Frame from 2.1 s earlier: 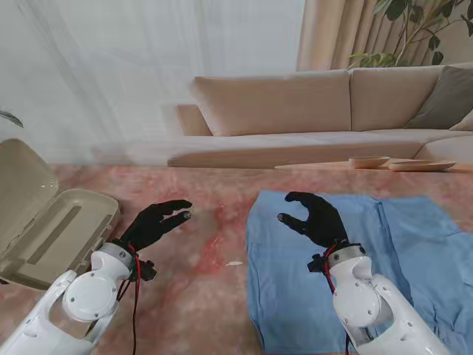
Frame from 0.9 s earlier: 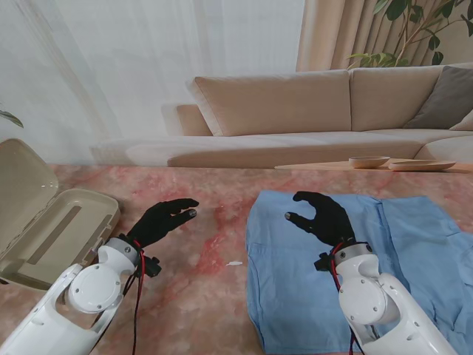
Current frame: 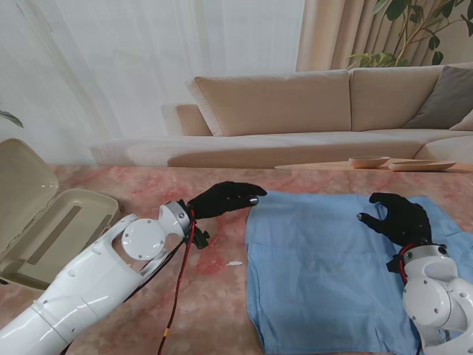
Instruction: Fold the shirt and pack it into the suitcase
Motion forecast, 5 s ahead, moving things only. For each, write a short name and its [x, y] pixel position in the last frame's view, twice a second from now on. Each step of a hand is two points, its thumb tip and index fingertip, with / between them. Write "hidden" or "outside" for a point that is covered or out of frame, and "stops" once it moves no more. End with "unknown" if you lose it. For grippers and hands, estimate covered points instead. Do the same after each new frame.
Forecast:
light blue shirt: [362, 274] [362, 274] [362, 274] [362, 274] [362, 274] [361, 274] [351, 274] [327, 275] [298, 277] [276, 278] [260, 280]
left hand: [256, 200]/[266, 193] [281, 215]/[292, 209] [285, 226]/[296, 224] [285, 234]/[293, 235] [283, 244]/[290, 246] [274, 248]/[280, 250] [259, 249]/[265, 248] [235, 252]/[239, 249] [207, 255]/[208, 250] [187, 256]/[186, 251] [173, 253]/[171, 248]
right hand: [358, 216]/[370, 200] [386, 220]/[401, 206] [402, 229]/[419, 217] [408, 238]/[425, 229] [406, 246]/[422, 238] [394, 251]/[409, 246] [384, 254]/[396, 248] [359, 256]/[370, 251] [331, 259]/[340, 253] [310, 261]/[317, 255] [297, 262]/[302, 256]

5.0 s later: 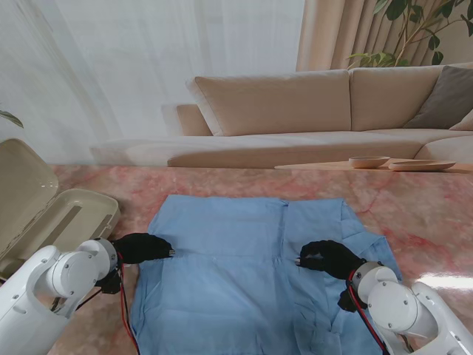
left hand: [173, 253]/[171, 248] [180, 237]/[179, 231] [187, 212]/[186, 202] [183, 204]/[181, 187] [182, 203]/[181, 182] [185, 202]/[185, 180] [191, 206]/[192, 184] [192, 211]/[194, 191] [191, 214]/[193, 197] [188, 217]/[191, 205] [187, 217]/[191, 205]
right hand: [297, 262]/[302, 256] [299, 244]/[305, 233] [300, 215]/[307, 197] [298, 205]/[304, 183] [299, 204]/[304, 182] [301, 205]/[307, 185] [305, 208]/[311, 189] [307, 212]/[314, 194] [309, 214]/[315, 198] [312, 217]/[316, 201] [316, 217]/[316, 201]

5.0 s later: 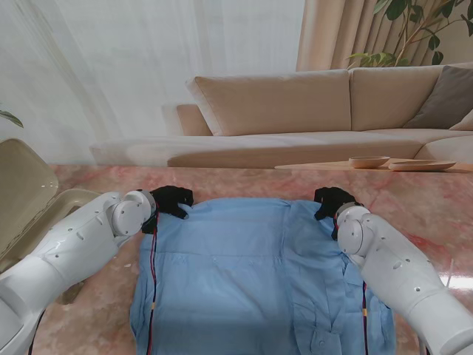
light blue shirt: [260, 280] [257, 274] [251, 262] [248, 234] [247, 221] [248, 223] [249, 233] [249, 245] [251, 251] [254, 253] [256, 254]
left hand: [187, 217]/[191, 205] [183, 208]/[188, 197] [180, 195]/[184, 183] [179, 173]/[183, 162] [181, 158]/[184, 149] [170, 169]/[173, 160] [163, 188]/[166, 178] [159, 215]/[163, 205] [156, 239]/[160, 228] [155, 259]/[160, 248] [156, 274]/[160, 263]
right hand: [316, 217]/[316, 201] [315, 211]/[313, 196] [310, 196]/[307, 183] [307, 174]/[305, 160] [310, 163]/[308, 148] [324, 167]/[321, 152] [329, 187]/[325, 173] [333, 212]/[329, 199] [334, 235]/[330, 223] [335, 255]/[332, 244] [337, 272]/[336, 262]

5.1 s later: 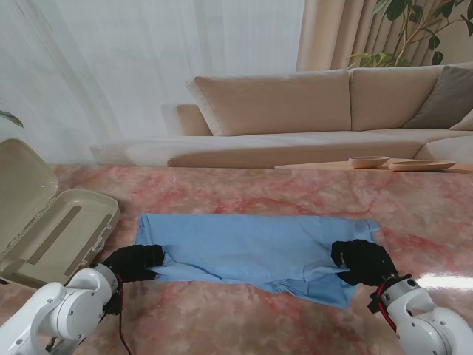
left hand: [156, 276]/[160, 265] [154, 277]/[156, 265] [157, 261]/[157, 247] [162, 260]/[163, 248] [161, 271]/[163, 260] [160, 273]/[161, 262] [160, 268]/[161, 256] [158, 260]/[158, 249] [160, 259]/[159, 248] stops
right hand: [337, 274]/[337, 265] [338, 276]/[345, 268] [332, 252]/[343, 246] [325, 264]/[336, 259] [326, 278]/[336, 272] [331, 280]/[341, 274] [339, 267]/[353, 262] [346, 257]/[368, 252] [341, 260]/[363, 254] [336, 262]/[358, 252] [336, 265]/[355, 249]

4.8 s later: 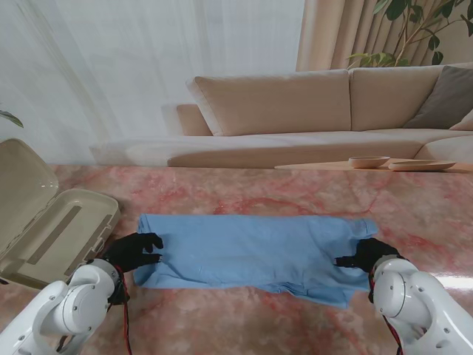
right hand: [335, 262]/[358, 249] [337, 268]/[351, 249] [344, 264]/[352, 244] [349, 261]/[358, 242] [354, 258]/[363, 239] [352, 257]/[363, 236] [340, 260]/[358, 232] [344, 262]/[354, 233] [348, 264]/[349, 234] [352, 265]/[351, 234] [359, 259]/[358, 227]

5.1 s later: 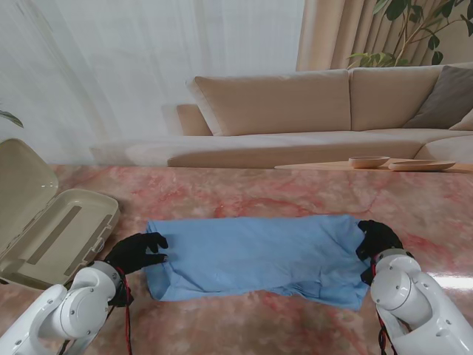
light blue shirt: [262, 258] [274, 254] [283, 250] [276, 247] [269, 244] [260, 244] [247, 249] [238, 253] [240, 255] [242, 257] [242, 260]
left hand: [166, 259]/[166, 247] [178, 266]/[178, 255] [188, 271]/[189, 260] [198, 266]/[200, 256] [209, 261]/[210, 252] [214, 258]/[216, 249] [212, 256]/[214, 247] [209, 254]/[212, 245] [203, 251]/[204, 240] [196, 247]/[197, 236] [190, 244]/[190, 233]
right hand: [360, 257]/[359, 226] [367, 239]/[365, 208] [367, 224]/[363, 193] [338, 214]/[333, 185] [309, 205]/[302, 176] [284, 204]/[276, 176] [261, 215]/[252, 188] [240, 226]/[232, 201] [225, 243]/[217, 218] [209, 259]/[203, 235] [194, 266]/[195, 247]

